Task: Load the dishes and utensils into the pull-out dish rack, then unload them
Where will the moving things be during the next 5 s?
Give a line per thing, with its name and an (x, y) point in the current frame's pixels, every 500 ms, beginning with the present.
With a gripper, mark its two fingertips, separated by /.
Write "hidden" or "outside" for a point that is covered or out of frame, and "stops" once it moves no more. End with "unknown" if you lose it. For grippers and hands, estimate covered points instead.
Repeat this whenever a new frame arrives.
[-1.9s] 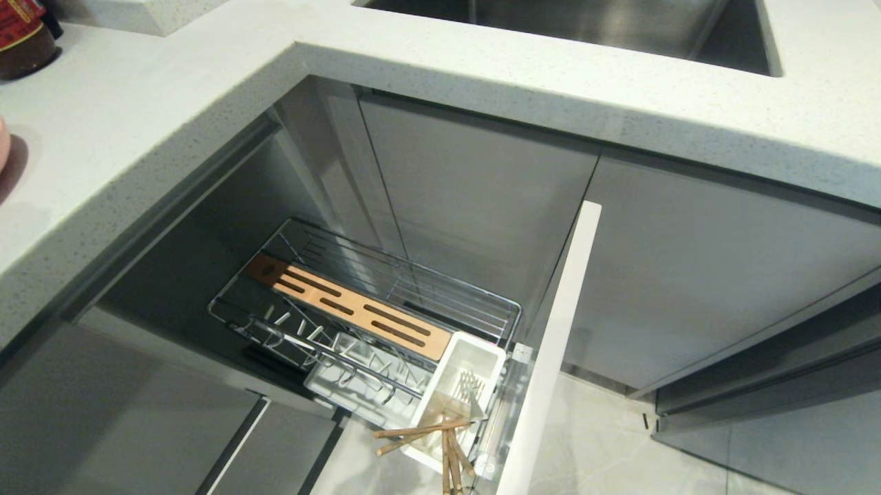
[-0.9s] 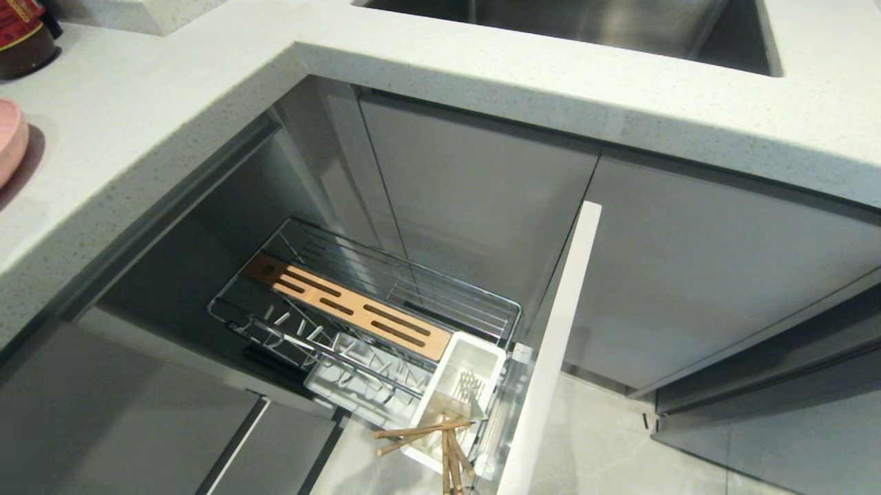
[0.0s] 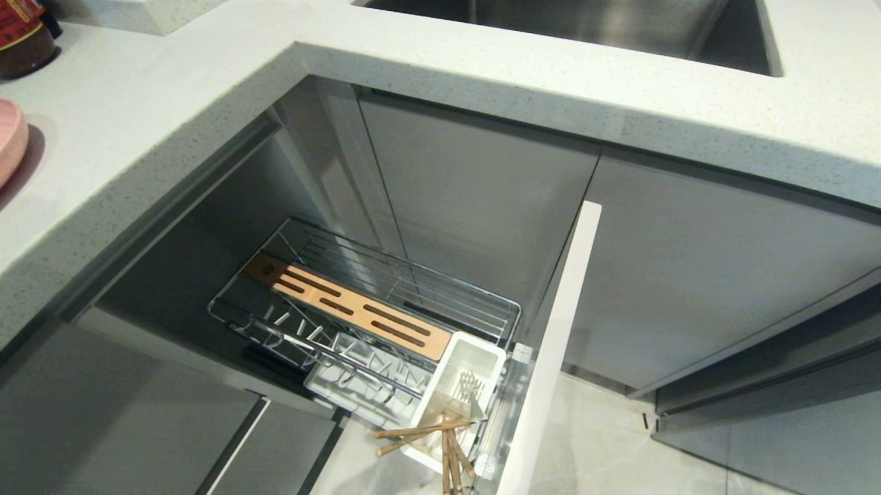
robot's left gripper: outside outside outside (159, 55)/(160, 54) (257, 184)/(259, 183) (302, 328)/(304, 328) (318, 397)/(375, 411) (309, 451)/(385, 483) (327, 471)/outside (338, 462)/(418, 489) (352, 455)/(430, 477)

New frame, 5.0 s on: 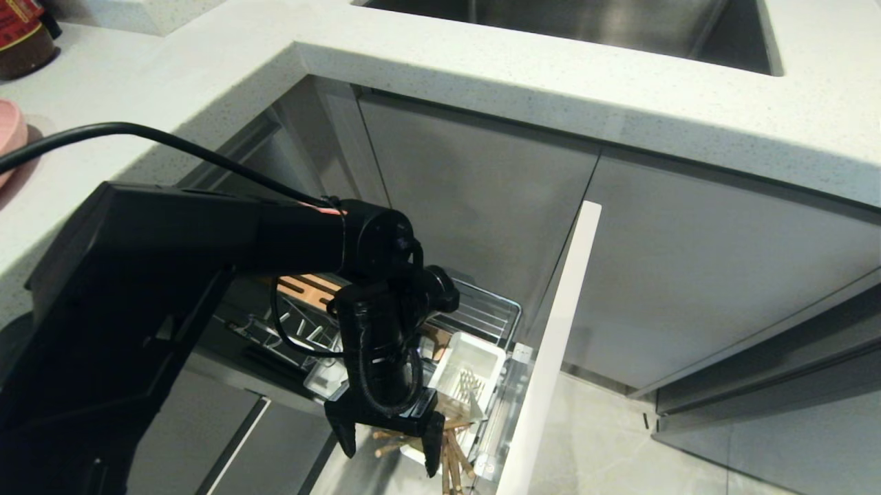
wooden chopstick: (423, 429) (423, 429) (417, 431) (410, 432) (393, 432) (361, 423) (324, 394) (208, 300) (102, 107) hidden hidden
robot's left gripper: (352, 455)/(430, 477) (362, 456)/(426, 472) (403, 457)/(407, 457) (397, 465)/(402, 467) (371, 470)/(376, 472) (339, 469)/(344, 472) (297, 452)/(303, 455) (164, 378)/(168, 381) (69, 201)/(73, 199) outside outside

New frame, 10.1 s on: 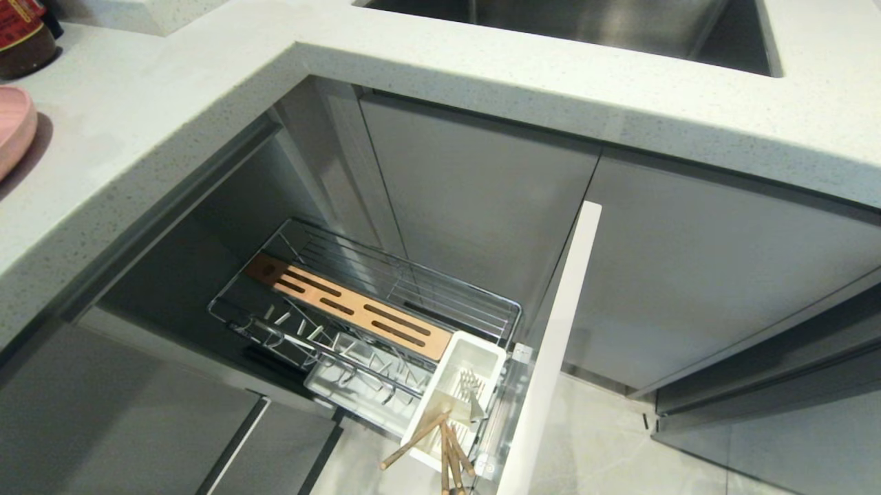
wooden chopstick: (414, 440) (414, 440) (414, 440) (414, 440) (414, 440) (414, 440) (414, 440) (413, 441) (404, 435) (385, 415) (330, 368)
robot's left gripper: outside (115, 84)/(116, 82) (248, 308)/(250, 308) (316, 411)/(366, 413) (346, 445)/(420, 458) (349, 453)/(427, 467) (344, 455)/(424, 472) (379, 463)/(402, 468) (399, 472)/(401, 472) (382, 443)/(384, 443) (316, 410)/(318, 410)

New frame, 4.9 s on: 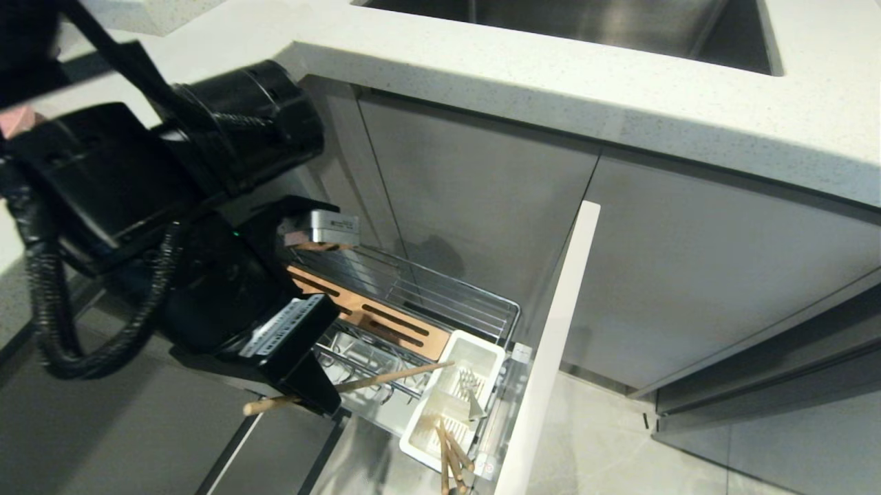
wooden chopstick: (350, 386) (200, 251) (110, 170) hidden hidden hidden hidden hidden hidden hidden hidden
robot's left gripper: (328, 413)/(330, 414) (147, 382)/(147, 384) outside outside outside outside outside outside outside outside outside

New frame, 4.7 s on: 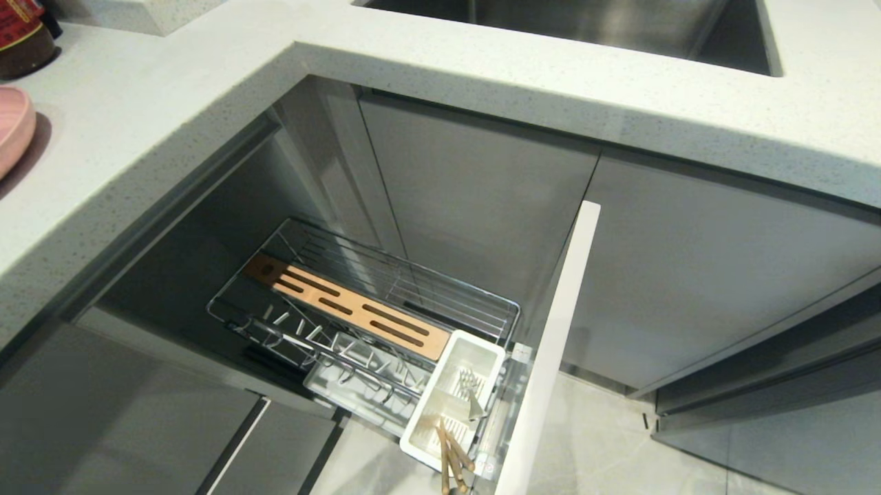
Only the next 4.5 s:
robot's left gripper: outside outside outside outside outside outside outside outside (442, 204)/(443, 202) (556, 382)/(558, 382)

